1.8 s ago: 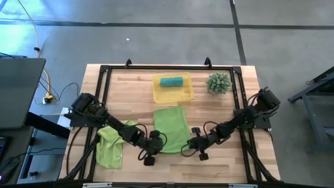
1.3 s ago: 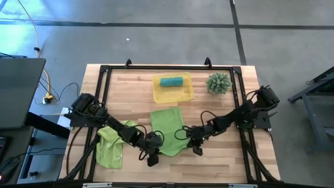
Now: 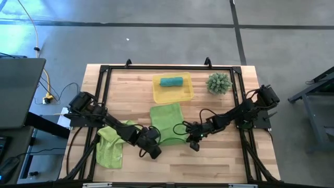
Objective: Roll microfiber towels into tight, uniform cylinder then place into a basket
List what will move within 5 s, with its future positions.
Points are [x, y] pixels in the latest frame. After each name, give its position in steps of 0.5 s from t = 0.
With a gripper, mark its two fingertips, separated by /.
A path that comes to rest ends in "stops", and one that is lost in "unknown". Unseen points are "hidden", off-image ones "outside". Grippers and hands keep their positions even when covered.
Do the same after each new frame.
robot's left gripper: [158, 145]/[158, 145] [158, 143]/[158, 143] [158, 143]/[158, 143] [158, 143]/[158, 143] [158, 142]/[158, 142] [158, 142]/[158, 142] [158, 141]/[158, 141] [159, 138]/[159, 138] [156, 147]/[157, 150] [170, 146]/[170, 150] [162, 139]/[162, 142]
robot's right gripper: [186, 142]/[186, 142] [188, 144]/[188, 141] [181, 151]/[180, 147] [182, 144]/[181, 141] [184, 141]/[183, 137] [182, 141]/[182, 137] [183, 142]/[183, 136] [187, 141]/[187, 135] stops

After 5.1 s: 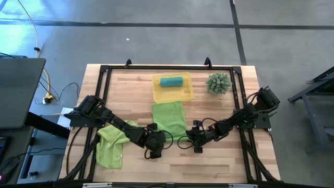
green microfiber towel: [170, 122] [169, 123] [169, 123] [169, 123] [168, 126] [169, 129] [170, 133] [170, 134] [163, 129] stops
robot's left gripper: [160, 140]/[161, 143] [163, 148]/[163, 152] [163, 143]/[162, 147] [161, 141]/[160, 147] [160, 144]/[160, 145] [161, 151]/[161, 151] [160, 152]/[160, 153] [159, 155]/[159, 155] [153, 148]/[154, 148] stops
robot's right gripper: [188, 141]/[187, 135] [187, 141]/[187, 135] [187, 142]/[187, 136] [187, 142]/[187, 136] [188, 142]/[187, 137] [189, 147]/[189, 147] [188, 148]/[188, 148] [187, 148]/[187, 148] [183, 143]/[183, 143] [182, 149]/[181, 145] [180, 151]/[177, 145]

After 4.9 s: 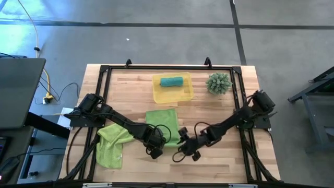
robot's left gripper: [152, 147]/[152, 148] [152, 148]/[152, 148] [151, 152]/[151, 153] [150, 148]/[150, 148] [148, 148]/[149, 148] [149, 147]/[149, 148] [148, 148]/[149, 148] [151, 154]/[151, 154] [142, 142]/[143, 146] [151, 150]/[150, 154] [150, 145]/[149, 152]
robot's right gripper: [180, 150]/[177, 144] [179, 150]/[177, 145] [178, 153]/[178, 153] [174, 144]/[174, 144] [175, 146]/[174, 143] [177, 154]/[175, 149] [175, 148]/[173, 144] stops

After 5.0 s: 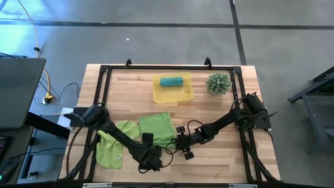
green microfiber towel: [158, 131] [157, 133] [161, 142] stops
robot's left gripper: [150, 145]/[149, 152] [149, 150]/[149, 151] [154, 161]/[154, 161] [154, 167]/[154, 167] [150, 159]/[150, 160] [149, 159]/[150, 159] [150, 158]/[150, 159] [150, 159]/[150, 159] [150, 160]/[151, 161] [149, 155]/[149, 155] [149, 155]/[149, 158]
robot's right gripper: [176, 149]/[175, 144] [176, 146]/[175, 144] [180, 154]/[180, 153] [176, 151]/[176, 151] [175, 146]/[175, 146] [178, 148]/[177, 143] [176, 156]/[174, 151] [176, 153]/[174, 147] [178, 150]/[177, 147] stops

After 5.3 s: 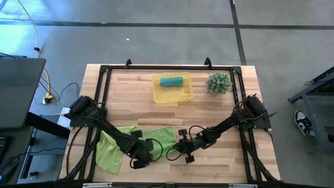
green microfiber towel: [160, 143] [159, 140] [158, 133] [158, 128] [158, 128] [158, 130] [158, 134] [158, 138] [158, 137] stops
robot's left gripper: [142, 149]/[143, 152] [156, 160]/[157, 164] [140, 129]/[141, 132] [148, 131]/[148, 134] [146, 136]/[145, 143] [145, 136]/[145, 142] [145, 144]/[145, 145] [145, 149]/[145, 149] [145, 148]/[145, 148] stops
robot's right gripper: [178, 149]/[177, 148] [177, 149]/[177, 147] [173, 138]/[173, 136] [173, 136]/[173, 134] [172, 136]/[172, 134] [172, 136]/[172, 135] [173, 140]/[173, 140] [174, 147]/[174, 146] [175, 144]/[175, 144] [173, 140]/[172, 137] [173, 148]/[170, 143]

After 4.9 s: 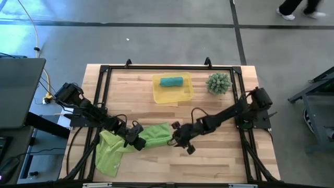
green microfiber towel: [156, 136] [156, 136] [156, 136] [155, 136] [155, 137] [155, 137] [155, 137] [155, 137] [155, 137] [158, 144] [158, 147]
robot's left gripper: [142, 147]/[143, 147] [143, 147]/[143, 147] [143, 147]/[143, 147] [143, 147]/[143, 147] [144, 152]/[144, 154] [136, 143]/[136, 144] [147, 149]/[146, 153] [148, 145]/[146, 150] [145, 144]/[144, 149] [145, 153]/[145, 153] [145, 155]/[145, 155]
robot's right gripper: [174, 147]/[171, 142] [170, 146]/[168, 141] [169, 143]/[166, 136] [171, 142]/[169, 136] [171, 138]/[171, 137] [171, 138]/[171, 138] [171, 137]/[171, 137] [171, 137]/[171, 137] [171, 137]/[171, 137] [172, 143]/[172, 143] [172, 146]/[172, 146]

